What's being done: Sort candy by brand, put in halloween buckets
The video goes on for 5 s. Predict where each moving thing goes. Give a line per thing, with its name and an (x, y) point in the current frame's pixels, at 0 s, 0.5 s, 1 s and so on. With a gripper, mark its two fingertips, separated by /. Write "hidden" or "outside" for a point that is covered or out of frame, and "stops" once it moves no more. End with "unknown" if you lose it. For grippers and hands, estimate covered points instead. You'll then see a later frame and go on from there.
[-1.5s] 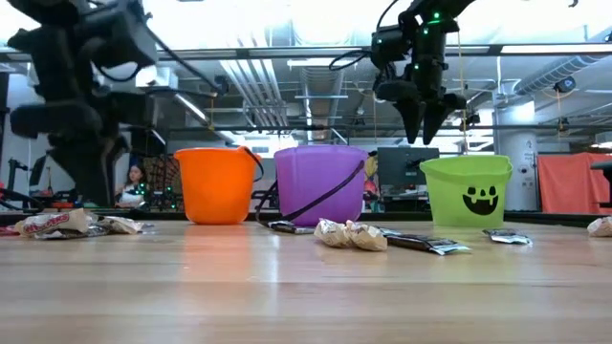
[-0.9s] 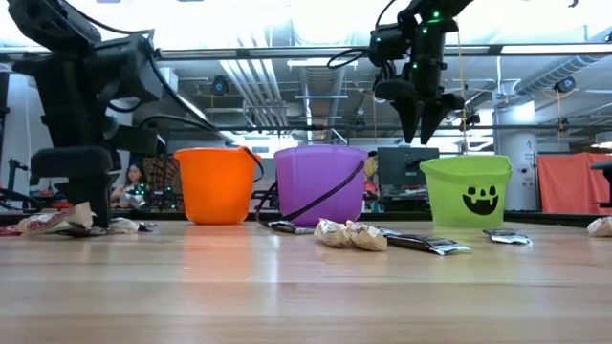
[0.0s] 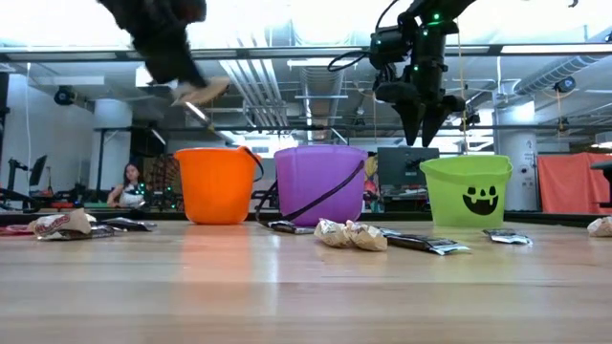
dark brown chocolate bar: (508, 236) (508, 236) (508, 236) (508, 236) (508, 236) (515, 236) (492, 210) (406, 121) (456, 111) hidden hidden
robot's left gripper: (204, 89)/(204, 89) (219, 109)/(219, 109) (217, 151)/(217, 151) (223, 137)/(230, 135) (256, 64)/(262, 58) (256, 60)/(261, 54) (255, 65)/(261, 59) (252, 68)/(256, 62) (245, 57)/(248, 44) (233, 47)/(243, 29) (300, 155)/(323, 142)
robot's right gripper: (412, 146)/(425, 147) (408, 145)/(421, 147) (413, 110)/(429, 120) (447, 52)/(469, 68) (489, 192)/(522, 195) (497, 247)/(530, 248) (493, 245)/(497, 245) (399, 124)/(402, 125) (449, 112)/(451, 112) (450, 129)/(458, 127) (423, 111)/(432, 112)

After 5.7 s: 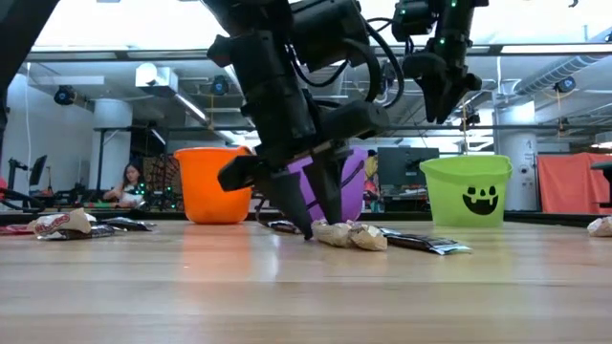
tan candy packet: (332, 233) (299, 165) (237, 88) (199, 124) hidden hidden hidden hidden hidden hidden hidden
tan candy packet: (602, 227) (602, 227) (602, 227) (602, 227) (602, 227) (602, 227) (602, 227) (599, 228) (512, 154) (371, 29) hidden
robot's left gripper: (315, 234)/(337, 228) (316, 198)/(316, 198) (233, 73)/(233, 73) (208, 121)/(208, 121) (212, 154)/(212, 154) (217, 157)/(219, 157) (229, 124)/(232, 123) (233, 98)/(237, 96) (258, 72)/(259, 66) (288, 12)/outside outside
robot's right gripper: (432, 123)/(439, 124) (432, 127)/(440, 129) (422, 124)/(430, 127) (417, 98)/(428, 107) (534, 42)/(553, 51) outside (594, 214)/outside (596, 240)/outside (539, 205)/(541, 206) (346, 26)/(347, 28) outside

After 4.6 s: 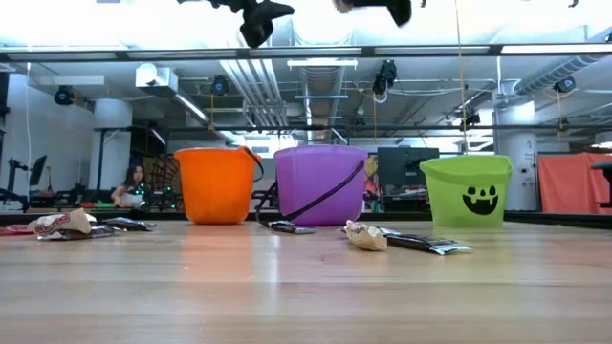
tan candy packet: (342, 4) hidden hidden (309, 1) (304, 6) (251, 79) (213, 133) hidden hidden hidden hidden
red candy packet: (19, 230) (19, 230) (19, 230) (19, 230) (19, 230) (19, 230) (19, 230) (19, 230) (19, 230) (19, 230) (34, 216)
robot's left gripper: (291, 8)/outside outside outside outside outside (228, 110)/(229, 109) (221, 132)/(224, 132) (192, 82)/(191, 70) (125, 141)/(122, 134) (63, 222)/(65, 223) (58, 235)/(58, 237)
robot's right gripper: (338, 8)/(338, 9) outside outside outside (306, 5)/(310, 12) (322, 36)/(332, 49) (323, 36)/(333, 49) (329, 44)/(339, 56) stops

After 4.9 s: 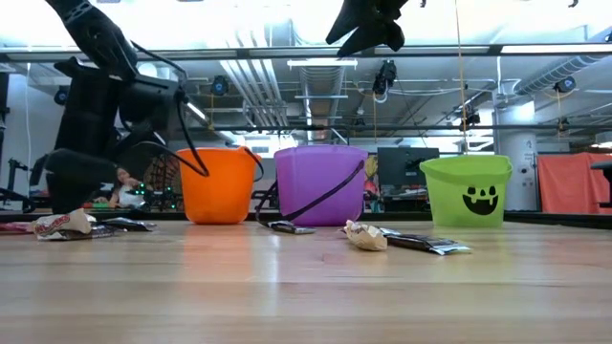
red candy packet: (21, 227) (86, 171) (150, 114) (232, 115) (314, 117) hidden hidden hidden hidden hidden hidden
dark brown chocolate bar: (374, 232) (374, 232) (374, 232) (374, 232) (374, 232) (374, 232) (374, 232) (374, 232) (369, 207) hidden hidden
tan candy packet: (366, 236) (366, 236) (366, 236) (366, 236) (366, 236) (366, 236) (366, 236) (352, 235) stops
robot's left gripper: (56, 234)/(56, 238) (62, 213)/(62, 213) (163, 120)/(163, 120) outside (323, 101)/(323, 101) (316, 109)/(320, 106) (282, 60)/(283, 56) (233, 27)/(233, 21) (192, 49)/(193, 41) (182, 70)/(184, 61) (148, 95)/(154, 86)
robot's right gripper: (329, 44)/(338, 56) (331, 46)/(340, 58) (331, 46)/(340, 57) (339, 44)/(348, 56) (344, 33)/(354, 47) (382, 52)/(397, 70) (369, 168)/(390, 177) (355, 235)/(378, 237) (357, 232)/(362, 232) (379, 127)/(381, 128) (438, 141)/(443, 141)

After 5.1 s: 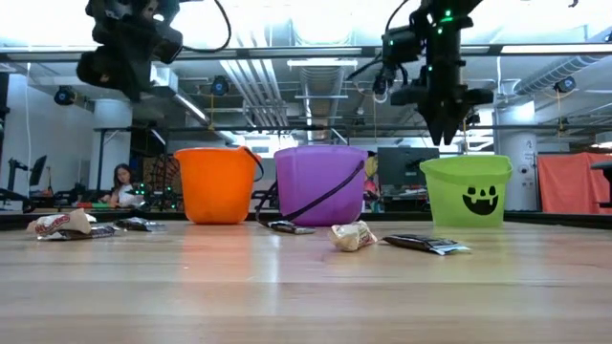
tan candy packet: (62, 224) (62, 224) (62, 224) (59, 223) (73, 203) (116, 153) (217, 74) (208, 133) hidden hidden hidden
dark brown chocolate bar: (426, 244) (426, 244) (426, 244) (426, 244) (426, 244) (426, 244) (426, 244) (426, 244) (426, 244) (421, 238) (432, 207)
dark brown chocolate bar: (76, 233) (76, 233) (76, 233) (79, 233) (89, 232) (107, 231) stops
robot's left gripper: (138, 99)/(144, 91) (100, 118)/(110, 112) (85, 176)/(75, 172) (70, 209)/(44, 206) (64, 238)/(46, 240) (120, 167)/(116, 165) (226, 77)/(227, 75) (216, 134)/(217, 133) (211, 162)/(214, 162) (216, 130)/(220, 129) (217, 71)/(219, 65)
robot's right gripper: (439, 145)/(446, 145) (425, 146)/(438, 146) (414, 144)/(427, 146) (411, 142)/(424, 145) (410, 142)/(423, 144) (406, 99)/(418, 113) (413, 156)/(430, 167) (435, 234)/(462, 238) (424, 241)/(456, 245) (448, 279)/(457, 277) (440, 167)/(440, 167)

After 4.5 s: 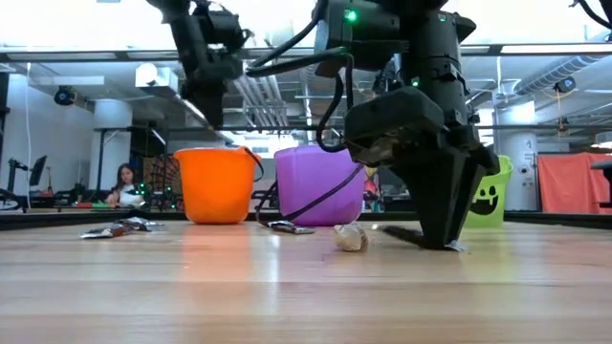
dark brown chocolate bar: (421, 238) (432, 207) (444, 177) (455, 146) hidden hidden hidden hidden hidden hidden hidden
dark brown chocolate bar: (107, 231) (107, 231) (107, 231) (107, 231) (107, 231) (107, 222) (107, 207) (188, 85) hidden hidden hidden
robot's left gripper: (216, 130)/(220, 129) (217, 71)/(219, 65) (163, 83)/(170, 71) (111, 152)/(128, 146) (105, 203)/(136, 203) (91, 241)/(117, 242) (109, 219)/(112, 219) (256, 9)/(256, 7) outside outside (283, 2)/outside
robot's right gripper: (448, 279)/(457, 277) (440, 167)/(440, 167) (423, 123)/(423, 123) (454, 141)/(460, 141) (448, 141)/(464, 142) (447, 140)/(464, 141) (445, 139)/(461, 141) (344, 21)/(349, 44) outside outside (332, 13)/(333, 14)

